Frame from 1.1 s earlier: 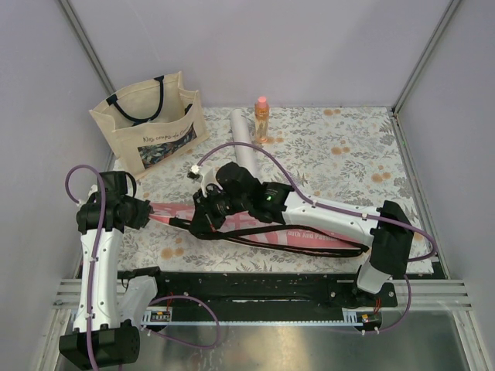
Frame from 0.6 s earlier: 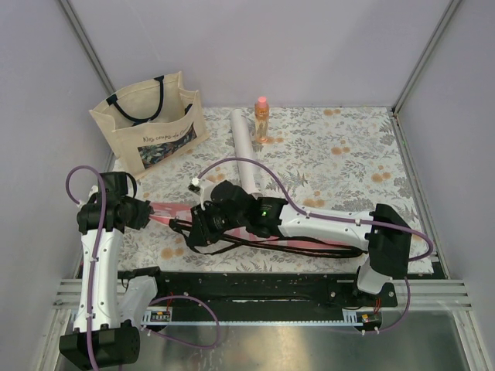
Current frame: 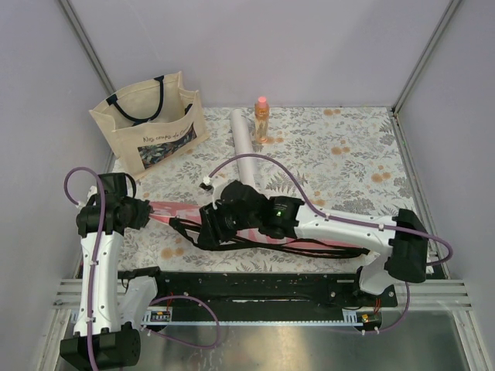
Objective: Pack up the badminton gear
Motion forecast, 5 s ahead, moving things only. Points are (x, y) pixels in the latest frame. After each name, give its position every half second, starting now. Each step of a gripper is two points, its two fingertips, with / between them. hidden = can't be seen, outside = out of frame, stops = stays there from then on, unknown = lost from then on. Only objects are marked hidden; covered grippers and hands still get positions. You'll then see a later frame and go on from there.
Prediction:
pink racket bag: (251, 228) (251, 227) (251, 228) (251, 228) (250, 227) (243, 221) (238, 210) (235, 205) stops
robot's left gripper: (150, 215)/(151, 212) (151, 215)/(151, 212) (152, 216)/(153, 214) (152, 216)/(153, 214) (152, 217)/(152, 214) (151, 218)/(151, 215) (146, 218)/(147, 215) (143, 219)/(143, 216) (139, 218)/(140, 215) stops
robot's right gripper: (198, 241)/(207, 234) (183, 212)/(192, 207) (173, 218)/(177, 216) (174, 220)/(178, 218) (188, 217)/(188, 217) (232, 209)/(232, 209) (291, 196)/(291, 196) (325, 187)/(325, 187) (356, 188)/(356, 188) (345, 180)/(353, 185) (290, 187)/(306, 172)

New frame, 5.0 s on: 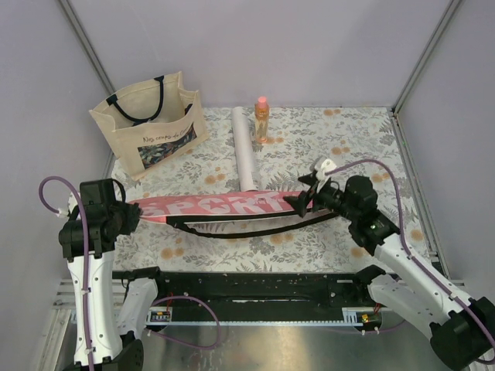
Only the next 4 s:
pink racket bag: (235, 207) (235, 207) (236, 201) (270, 119) (340, 137) (328, 169) (324, 168) (324, 175) (324, 175)
robot's left gripper: (140, 215)/(140, 212) (141, 214)/(141, 211) (142, 199)/(150, 176) (152, 184)/(165, 163) (179, 189)/(195, 179) (193, 190)/(212, 188) (188, 186)/(209, 183) (185, 182)/(206, 180) (177, 173)/(198, 176)
robot's right gripper: (284, 197)/(298, 178) (260, 230)/(266, 205) (261, 199)/(261, 198) (305, 143)/(306, 142) (336, 153)/(336, 153) (331, 164)/(331, 165) (324, 163)/(335, 179) (341, 174)/(364, 191) (337, 180)/(360, 187)

